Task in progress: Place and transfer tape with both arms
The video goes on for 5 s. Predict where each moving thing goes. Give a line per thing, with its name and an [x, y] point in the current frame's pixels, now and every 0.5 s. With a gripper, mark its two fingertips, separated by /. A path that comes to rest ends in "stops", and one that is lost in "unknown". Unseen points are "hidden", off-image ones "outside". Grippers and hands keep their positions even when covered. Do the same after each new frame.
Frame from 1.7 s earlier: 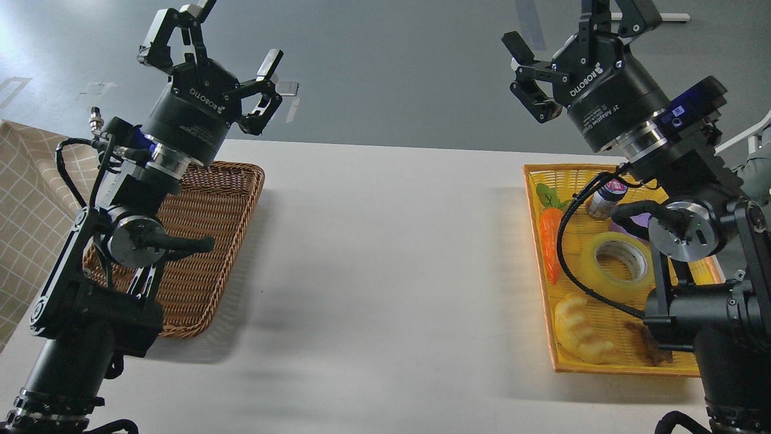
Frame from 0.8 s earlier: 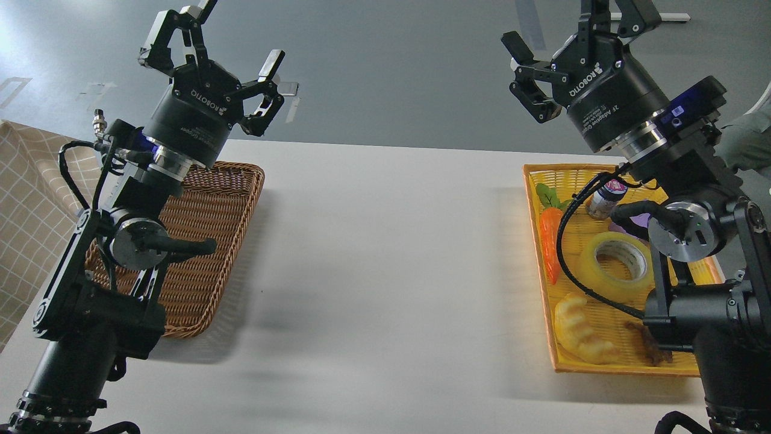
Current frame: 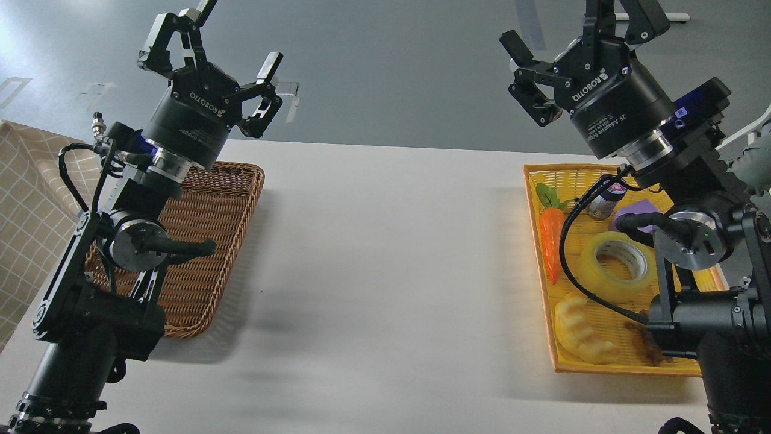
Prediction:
robot's left gripper: outside/[272, 50] outside/[276, 48] outside/[275, 45] outside/[273, 45] outside/[275, 46] outside/[273, 46] outside/[277, 50] outside/[273, 53] [215, 3]/[278, 55] [212, 12]/[275, 62] [211, 12]/[274, 63]
robot's right gripper: outside/[508, 29] outside/[512, 27] outside/[515, 27] outside/[514, 24] outside/[514, 23] outside/[534, 23] outside/[556, 7] outside/[563, 42] [649, 17]/[639, 74] [664, 52]/[674, 98] [731, 12]/[738, 63]

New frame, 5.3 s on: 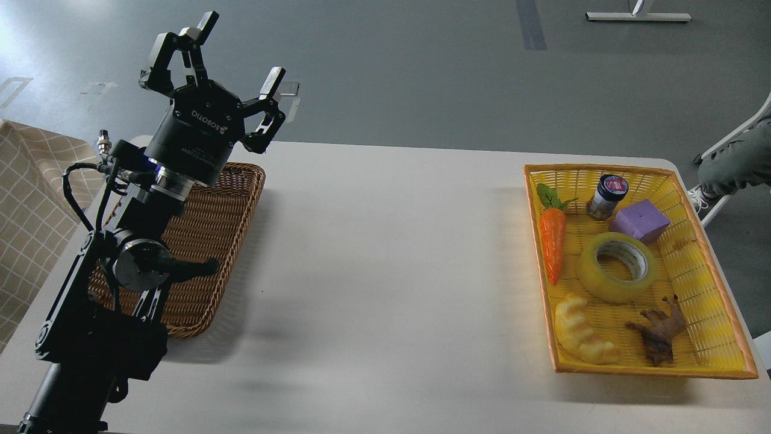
robot's left gripper: [212, 14]/[275, 65] [212, 20]/[275, 70] [212, 23]/[273, 72] [212, 32]/[272, 79] [211, 34]/[271, 81] stops
robot's right gripper: outside outside [737, 180]/outside [683, 229]/[737, 236] [655, 232]/[706, 238] [626, 237]/[674, 243] [622, 263]/[670, 269] [617, 264]/[664, 270] [621, 264]/[659, 268] [631, 269]/[652, 271] [637, 270]/[644, 271]

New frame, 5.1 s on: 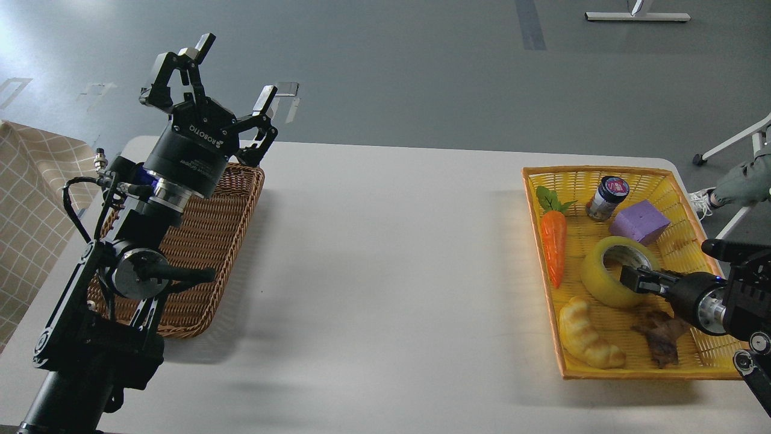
yellow tape roll: [622, 272] [627, 242] [633, 212] [631, 155] [570, 94] [472, 129] [388, 177] [389, 223] [393, 239] [393, 252] [395, 257]
robot's left gripper: [208, 37]/[267, 84] [208, 39]/[266, 86] [208, 42]/[265, 89] [209, 43]/[267, 89] [201, 41]/[261, 87] [200, 41]/[258, 87] [198, 42]/[257, 87] [191, 41]/[251, 86] [185, 46]/[245, 90] stops
robot's right gripper: [639, 270]/[641, 271] [637, 267]/[637, 267] [655, 233]/[655, 233] [663, 134]/[663, 134] [599, 85]/[599, 85] [490, 126]/[490, 126] [407, 169]/[407, 169] [406, 217]/[406, 217] [410, 232]/[410, 232] [410, 243]/[410, 243] [407, 249]/[414, 247]

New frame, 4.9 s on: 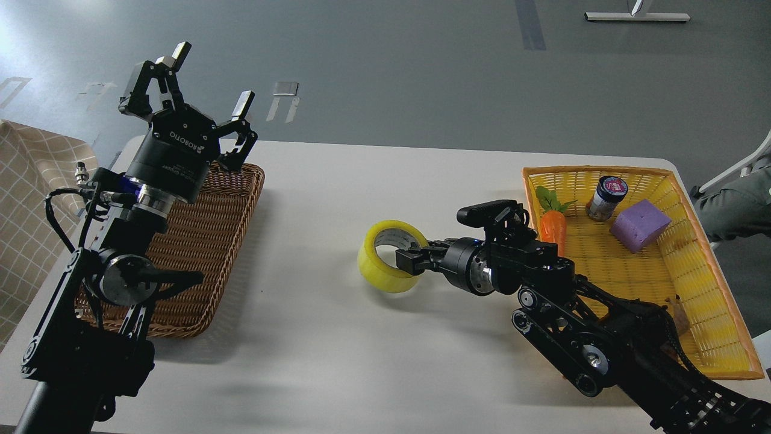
yellow tape roll: [394, 256] [398, 262] [401, 270] stops
robot's left gripper: [184, 45]/[244, 90] [184, 48]/[243, 92] [176, 51]/[237, 94] [177, 51]/[237, 94] [172, 50]/[233, 93] [170, 52]/[231, 95] [166, 57]/[227, 99] [171, 58]/[231, 100] [163, 54]/[225, 96] [104, 35]/[177, 72] [86, 19]/[168, 57]
robot's right gripper: [407, 248]/[414, 247] [405, 252]/[421, 249] [407, 263]/[443, 256] [407, 222]/[448, 219] [403, 112]/[445, 120] [555, 62]/[553, 103] [622, 62]/[600, 110] [647, 64]/[620, 112] [685, 40]/[644, 93] [741, 17]/[666, 76] outside/[704, 58]

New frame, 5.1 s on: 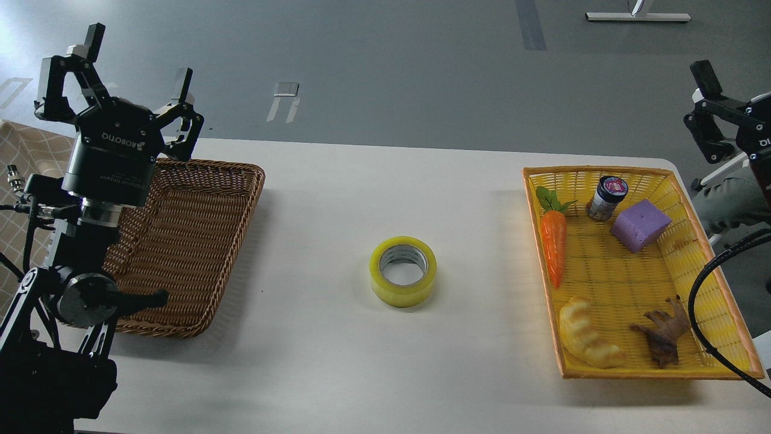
robot's left gripper: [94, 25]/[177, 65] [104, 27]/[186, 69] [162, 50]/[220, 96] [179, 27]/[233, 74] [222, 10]/[267, 61] [217, 2]/[268, 52] [296, 39]/[294, 73] [344, 133]/[302, 139] [385, 197]/[340, 194] [372, 231]/[330, 231] [377, 239]/[335, 241]
robot's right gripper: outside/[705, 57] outside/[710, 33] outside/[707, 41] outside/[702, 38] outside/[692, 55] outside/[699, 43] outside/[690, 47] outside/[690, 49] outside/[692, 51] stops

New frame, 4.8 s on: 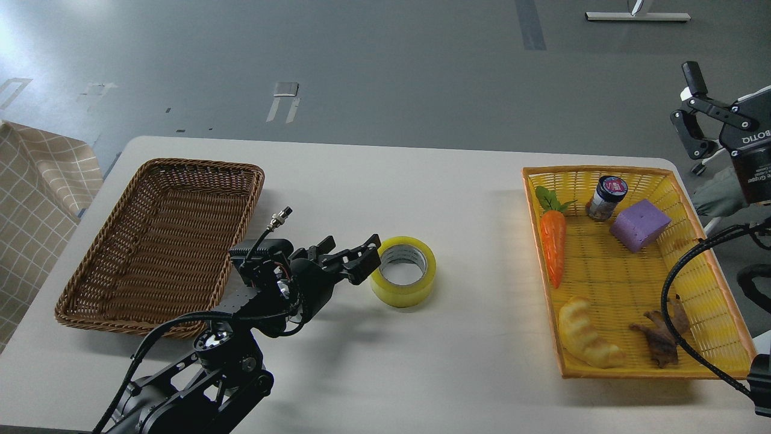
yellow tape roll: [402, 271] [402, 271] [402, 271] [402, 271] [402, 271] [402, 271] [404, 272] [402, 277] [407, 278] [411, 249] [346, 201]
robot's left gripper: [377, 239]/[335, 240] [379, 239]/[338, 241] [382, 257]/[340, 256] [386, 252]/[345, 251] [402, 256]/[360, 251] [404, 260]/[362, 254] [399, 257]/[377, 253] [387, 264]/[378, 262] [388, 264]/[379, 262] [403, 232]/[395, 229] [343, 182]/[334, 178]
robot's right gripper: outside/[696, 57] outside/[687, 55] outside/[685, 60] outside/[681, 68] outside/[682, 70] [770, 33]/[678, 83] [769, 37]/[679, 87] [767, 45]/[678, 94] [761, 60]/[676, 107] [757, 68]/[674, 114] [754, 73]/[673, 118]

